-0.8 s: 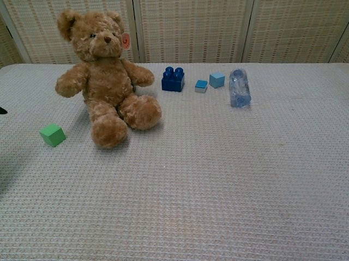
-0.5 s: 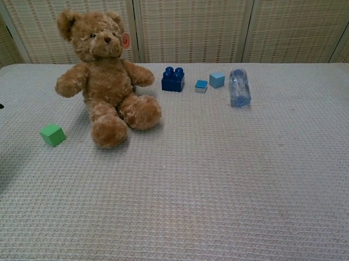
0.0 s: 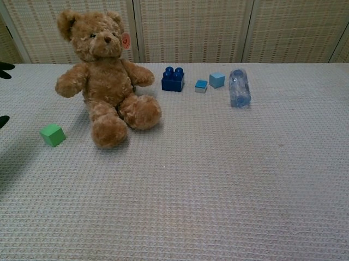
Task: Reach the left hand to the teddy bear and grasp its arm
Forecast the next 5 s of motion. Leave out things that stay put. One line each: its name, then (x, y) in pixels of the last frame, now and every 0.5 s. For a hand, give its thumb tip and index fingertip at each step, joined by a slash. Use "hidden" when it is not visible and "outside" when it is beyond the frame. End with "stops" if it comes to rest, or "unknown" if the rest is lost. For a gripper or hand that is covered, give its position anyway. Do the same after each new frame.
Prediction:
brown teddy bear: (106, 79) (106, 79) (106, 79) (109, 79) (111, 78) (112, 78) (112, 78) (111, 79) (112, 79) (115, 77) (116, 77)
left robot hand: (8, 117)/(14, 67) (40, 111)/(41, 68) (58, 105)/(58, 73) (71, 102)/(70, 75) (78, 103)/(75, 72) (82, 96)/(78, 69) (81, 92)/(77, 71) (79, 95)/(76, 77) (80, 96)/(76, 79) (79, 90)/(76, 72) (81, 90)/(78, 72)

